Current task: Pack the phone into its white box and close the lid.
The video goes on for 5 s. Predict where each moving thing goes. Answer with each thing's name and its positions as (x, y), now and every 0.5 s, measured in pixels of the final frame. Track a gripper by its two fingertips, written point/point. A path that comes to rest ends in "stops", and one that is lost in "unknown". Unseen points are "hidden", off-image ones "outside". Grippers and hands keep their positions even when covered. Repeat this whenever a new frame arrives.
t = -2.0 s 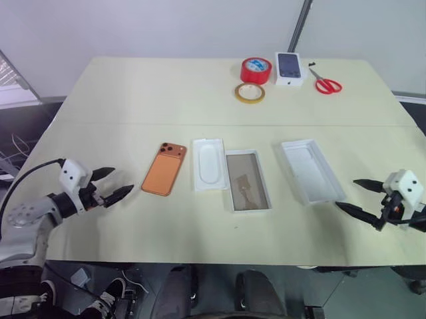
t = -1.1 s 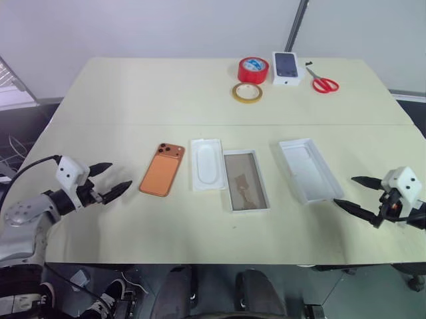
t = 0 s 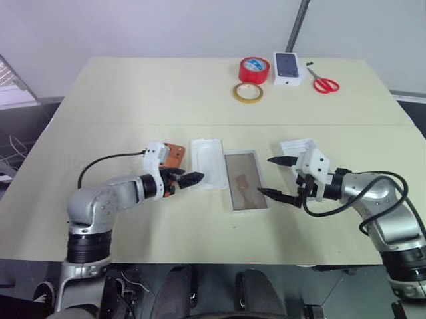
white insert tray: (208, 164) (212, 164) (213, 163) (203, 155) (214, 138) (232, 145) (235, 158) (230, 158) (229, 160) (230, 162) (235, 165)
white box base with brown interior: (245, 181) (250, 181) (254, 180) (254, 180) (247, 167) (236, 164) (236, 164) (230, 160) (229, 161) (230, 163) (235, 167)
left gripper: (186, 171)/(204, 175) (204, 171)/(210, 170) (201, 181)/(204, 179) (190, 171)/(193, 169) (202, 157)/(204, 155) (219, 162)/(221, 160) (228, 165)/(234, 163) (213, 158)/(223, 157) (184, 146)/(201, 151) (171, 141)/(190, 148) (170, 143)/(190, 150)
right gripper: (267, 160)/(257, 189) (265, 158)/(254, 187) (266, 161)/(254, 190) (250, 195)/(248, 228) (242, 191)/(240, 195) (248, 171)/(239, 201) (268, 165)/(258, 191) (259, 159)/(250, 178) (232, 159)/(228, 166) (224, 164)/(223, 166) (232, 177)/(230, 179)

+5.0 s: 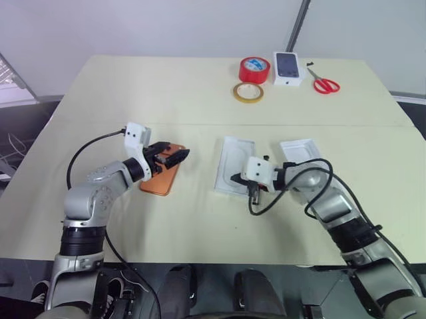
orange phone: (162, 169) (160, 169) (160, 169) (160, 169) (160, 169) (161, 169) (164, 166) (170, 164) (176, 163) (180, 164) (198, 165)
left gripper: (170, 143)/(190, 150) (156, 147)/(174, 152) (146, 163)/(150, 160) (154, 167)/(160, 163) (157, 171)/(163, 167) (162, 173)/(166, 171) (164, 173)/(168, 171) (171, 171)/(174, 169) (177, 169)/(180, 167) (181, 170)/(184, 168) (199, 168)/(203, 166)
right gripper: (232, 177)/(230, 179) (232, 180)/(232, 182) (190, 156)/(189, 158) (174, 167)/(173, 170) (175, 168)/(174, 171) (176, 169)/(175, 171) (187, 172)/(185, 179) (220, 179)/(218, 203) (232, 191)/(231, 200) (234, 194)/(234, 197) (241, 187)/(239, 195)

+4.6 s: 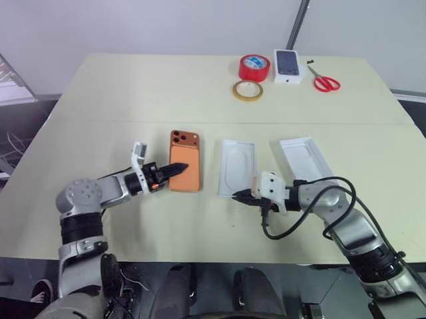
orange phone: (184, 161) (202, 166) (219, 171) (234, 175) (235, 174) (235, 175) (243, 176) (274, 180) stops
white insert tray: (237, 167) (236, 170) (236, 173) (235, 175) (235, 175) (235, 175) (243, 176) (274, 180) stops
white box base with brown interior: (237, 169) (236, 172) (236, 175) (235, 177) (235, 176) (235, 176) (243, 177) (274, 182) stops
white box lid with orange phone picture: (310, 169) (311, 170) (312, 171) (313, 171) (313, 171) (313, 171) (315, 172) (323, 173) (328, 172) (328, 171) (331, 169)
left gripper: (186, 167)/(189, 165) (202, 168)/(206, 166) (219, 169)/(223, 167) (231, 171)/(236, 169) (220, 175)/(228, 171) (201, 166)/(207, 165) (224, 178)/(225, 180) (255, 183)/(255, 185) (256, 178)/(256, 180) (246, 170)/(246, 172) (226, 160)/(229, 165)
right gripper: (232, 194)/(232, 197) (243, 185)/(240, 195) (254, 176)/(249, 192) (263, 169)/(257, 190) (265, 170)/(260, 187) (266, 176)/(265, 178) (266, 174)/(265, 176) (293, 179)/(292, 181) (296, 186)/(295, 188) (297, 175)/(296, 178) (307, 157)/(301, 163)

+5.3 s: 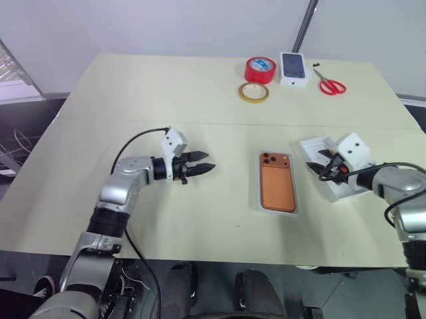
white box lid with orange phone picture: (335, 168) (335, 168) (333, 167) (329, 165) (316, 156) (266, 134) (236, 155) (243, 165) (257, 171) (271, 183) (271, 182)
left gripper: (209, 155)/(216, 165) (205, 164)/(209, 189) (205, 170)/(209, 200) (207, 167)/(214, 196) (208, 164)/(216, 193) (206, 152)/(215, 174) (215, 162)/(217, 164) (231, 167)/(232, 169) (249, 170)/(250, 172) (259, 171)/(259, 173) (238, 175)/(238, 177)
right gripper: (318, 152)/(306, 163) (322, 162)/(303, 175) (325, 170)/(304, 183) (320, 175)/(313, 179) (309, 168)/(306, 167) (264, 147)/(261, 145) (236, 166)/(233, 163) (241, 169)/(239, 164) (263, 164)/(259, 160) (308, 150)/(294, 154) (288, 158)/(287, 160)

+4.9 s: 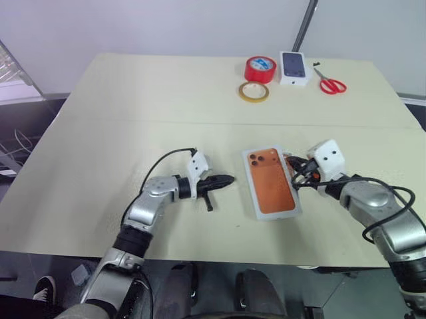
left gripper: (234, 177)/(235, 179) (251, 163)/(252, 165) (241, 165)/(242, 167) (247, 165)/(248, 167) (256, 162)/(257, 164) (256, 162)/(257, 164) (254, 163)/(255, 165) (252, 158)/(252, 160) (265, 156)/(267, 158) (233, 147)/(242, 156) (186, 144)/(202, 159)
right gripper: (288, 157)/(286, 159) (290, 161)/(288, 163) (293, 159)/(292, 161) (295, 159)/(294, 161) (298, 162)/(296, 164) (297, 160)/(296, 162) (295, 157)/(294, 159) (296, 155)/(295, 158) (279, 175)/(277, 177) (281, 167)/(272, 178) (291, 154)/(274, 175)

